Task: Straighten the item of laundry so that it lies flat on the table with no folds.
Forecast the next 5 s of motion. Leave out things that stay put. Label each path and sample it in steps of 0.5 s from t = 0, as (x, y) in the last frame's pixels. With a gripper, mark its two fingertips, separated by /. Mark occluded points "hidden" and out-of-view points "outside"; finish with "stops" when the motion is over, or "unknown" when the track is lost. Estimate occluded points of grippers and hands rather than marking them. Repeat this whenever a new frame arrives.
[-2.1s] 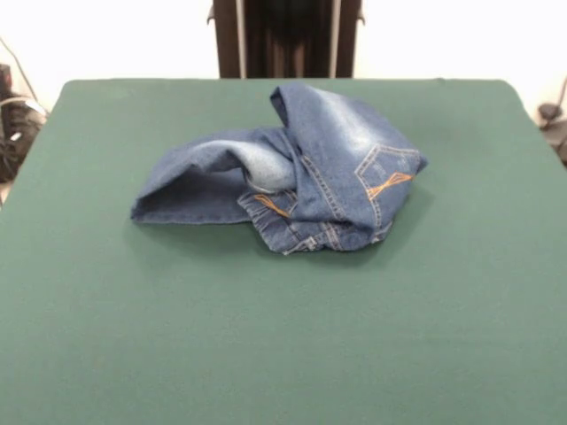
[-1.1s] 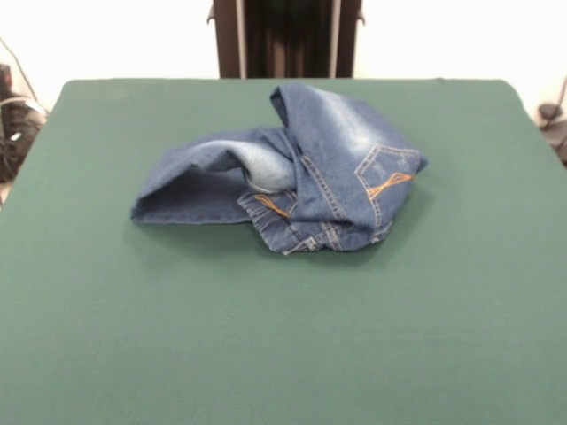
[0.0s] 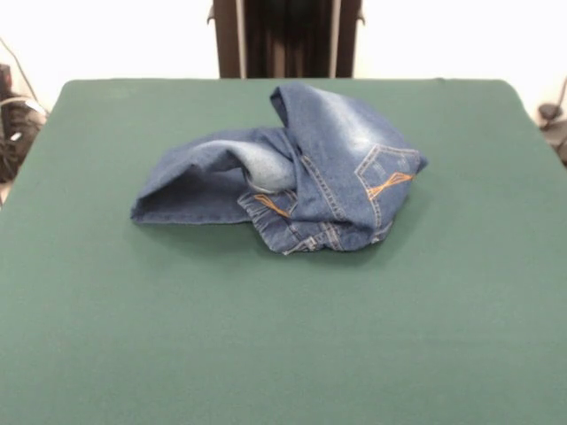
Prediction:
gripper: outside outside outside outside outside outside outside outside (350, 53)/(322, 47) (347, 70)/(322, 65) (346, 70)/(321, 66)

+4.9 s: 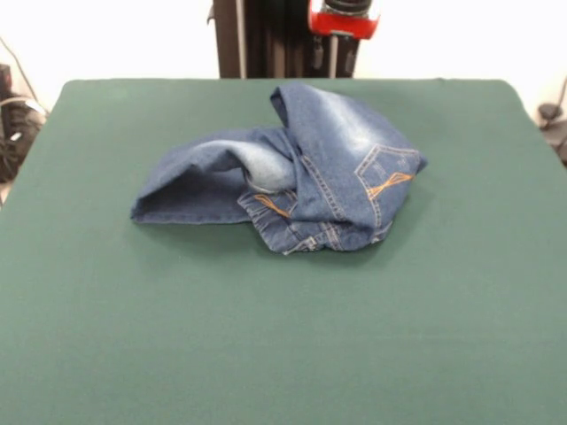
gripper: (346, 70)/(322, 66) (342, 63)/(316, 58) (328, 59)/(301, 53) (320, 79)/(293, 73) (313, 90)/(285, 83) (309, 93)/(280, 86) (306, 96)/(277, 88) (306, 100)/(277, 92) (298, 76)/(269, 67) (298, 69)/(267, 60) (299, 77)/(268, 67)

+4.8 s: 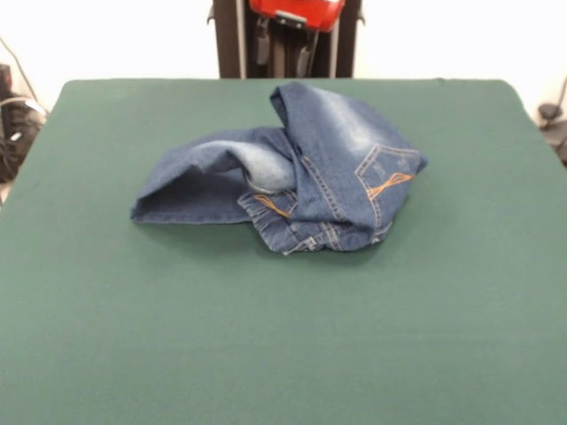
gripper: (299, 75)/(268, 65) (299, 87)/(268, 78) (303, 93)/(273, 83) (303, 91)/(273, 82) (305, 82)/(274, 73) (308, 63)/(275, 54) (324, 61)/(292, 53) (338, 55)/(306, 47) (326, 27)/(294, 18) (331, 1)/outside outside

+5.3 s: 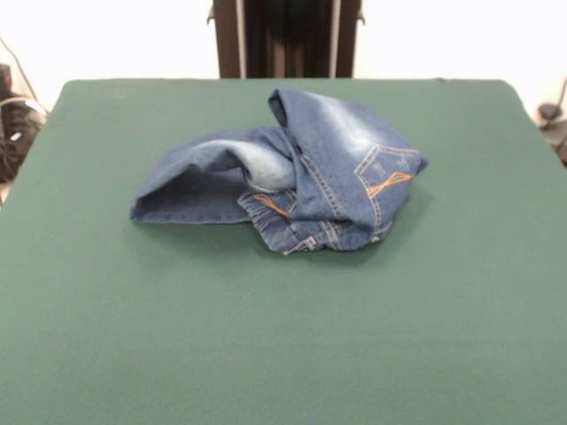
gripper: outside outside outside outside outside outside outside (385, 18)/(352, 7) (390, 33)/(357, 23) (380, 38)/(347, 27) (378, 38)/(345, 28)

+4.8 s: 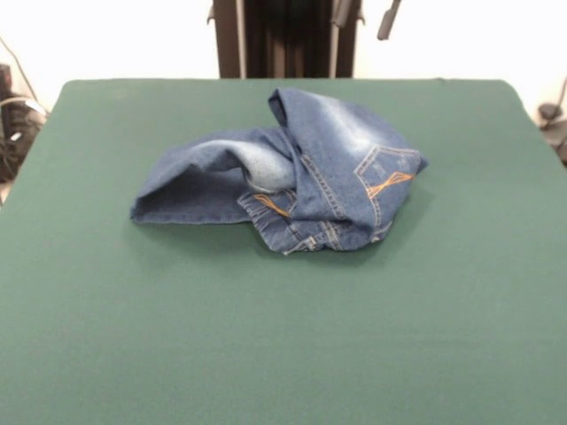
gripper: (378, 38)/(345, 28) (378, 38)/(345, 28) (377, 38)/(344, 27) (377, 31)/(343, 20) (373, 19)/(338, 8) (380, 16)/(345, 5) outside outside outside outside (373, 2)/outside

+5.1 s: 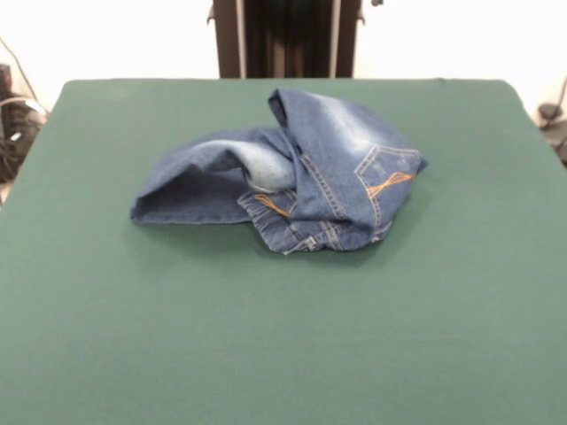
gripper: (373, 6)/outside (377, 28)/(344, 22) (368, 54)/(337, 48) (345, 64)/(316, 57) (319, 85)/(289, 78) (305, 91)/(275, 83) (294, 85)/(262, 76) (281, 90)/(245, 80) (253, 121)/(216, 110) (242, 164)/(207, 152) (252, 175)/(218, 164)

